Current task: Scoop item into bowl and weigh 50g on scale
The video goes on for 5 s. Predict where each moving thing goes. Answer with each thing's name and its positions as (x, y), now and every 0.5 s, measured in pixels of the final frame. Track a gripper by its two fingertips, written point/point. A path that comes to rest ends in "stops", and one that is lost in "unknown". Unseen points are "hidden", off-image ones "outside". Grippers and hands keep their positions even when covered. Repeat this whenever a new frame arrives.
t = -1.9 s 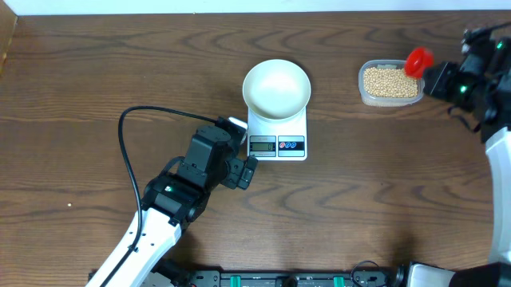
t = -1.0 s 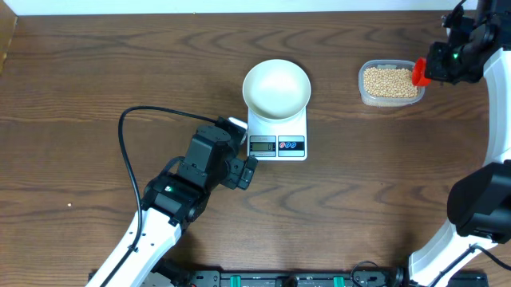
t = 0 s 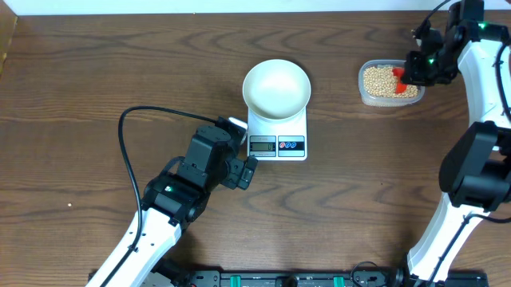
red measuring scoop: (402, 79) (396, 80) (393, 82) (394, 83) (393, 77) (390, 66) (374, 62) (339, 69) (304, 75) (286, 86) (276, 91)
robot's right gripper: (403, 80)/(403, 80) (390, 82)/(390, 82) (399, 84)/(399, 84) (408, 89)/(408, 89) (422, 83)/(422, 83) (426, 72)/(426, 72) (392, 67)/(392, 67) (352, 61)/(352, 61) (320, 71)/(320, 71) (305, 83)/(305, 83) (285, 91)/(285, 91)

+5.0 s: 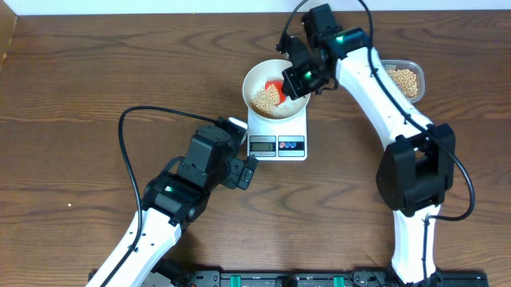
red measuring scoop: (276, 91) (279, 74) (273, 73) (298, 57) (367, 38) (403, 50) (407, 74) (404, 79) (400, 78) (408, 76) (400, 64)
robot's right gripper: (285, 91)/(285, 91) (285, 80)/(285, 80) (284, 78)/(284, 78) (295, 71)/(295, 71) (379, 37)/(379, 37) (416, 52)/(416, 52) (411, 75)/(411, 75) (397, 83)/(397, 83) (397, 80)/(397, 80) (422, 76)/(422, 76) (417, 67)/(417, 67)

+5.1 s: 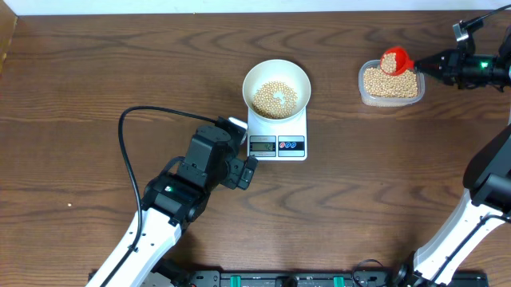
red measuring scoop: (398, 61) (363, 57) (331, 71) (299, 85) (285, 86) (286, 81) (287, 81) (288, 79) (288, 77) stops
robot's right gripper: (416, 65)/(416, 65) (376, 58)/(376, 58) (337, 63)/(337, 63) (304, 85)/(304, 85) (298, 84)/(298, 84) (298, 79)/(298, 79) (299, 79)/(299, 79) (300, 80)/(300, 80) (298, 79)/(298, 79) (307, 71)/(307, 71) (306, 71)/(306, 71)

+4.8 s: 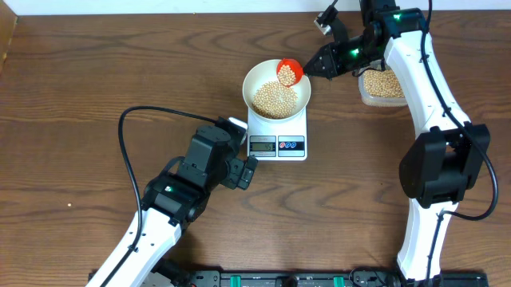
red measuring scoop: (292, 72) (287, 77) (285, 81) (286, 80) (292, 74) (299, 69) (299, 67) (297, 68) (290, 77) (291, 79) (291, 82)
robot's right gripper: (306, 71)/(306, 71) (305, 71)/(305, 71) (296, 81)/(296, 81) (297, 81)/(297, 81) (315, 70)/(315, 70) (312, 68)/(312, 68) (316, 64)/(316, 64) (316, 65)/(316, 65) (302, 77)/(302, 77) (304, 80)/(304, 80) (305, 81)/(305, 81)

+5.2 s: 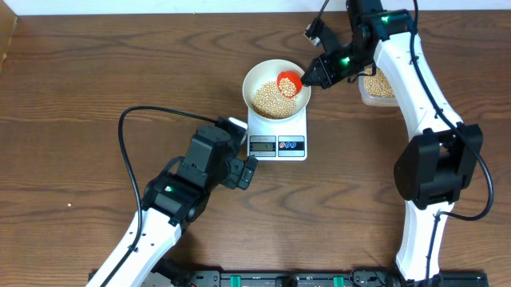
red measuring scoop: (291, 83) (287, 87) (288, 87) (286, 87) (290, 80) (294, 74) (299, 68) (303, 63) (303, 67) (302, 72) (299, 77)
robot's right gripper: (305, 81)/(305, 81) (300, 85)/(300, 85) (301, 85)/(301, 85) (298, 85)/(298, 85) (303, 78)/(303, 78) (308, 71)/(308, 71) (321, 63)/(321, 63) (321, 62)/(321, 62) (321, 64)/(321, 64) (319, 71)/(319, 71) (315, 76)/(315, 76)

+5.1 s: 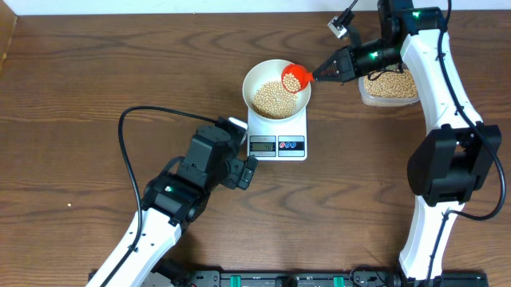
red measuring scoop: (299, 78) (301, 77) (302, 68) (296, 72) (293, 71) (296, 60) (336, 52) (382, 58) (411, 70) (407, 76) hidden
robot's right gripper: (315, 76)/(315, 76) (318, 75)/(318, 75) (318, 66)/(318, 66) (311, 72)/(311, 72) (308, 70)/(308, 70) (306, 62)/(306, 62) (348, 49)/(348, 49) (425, 61)/(425, 61) (427, 71)/(427, 71) (405, 75)/(405, 75) (403, 66)/(403, 66)

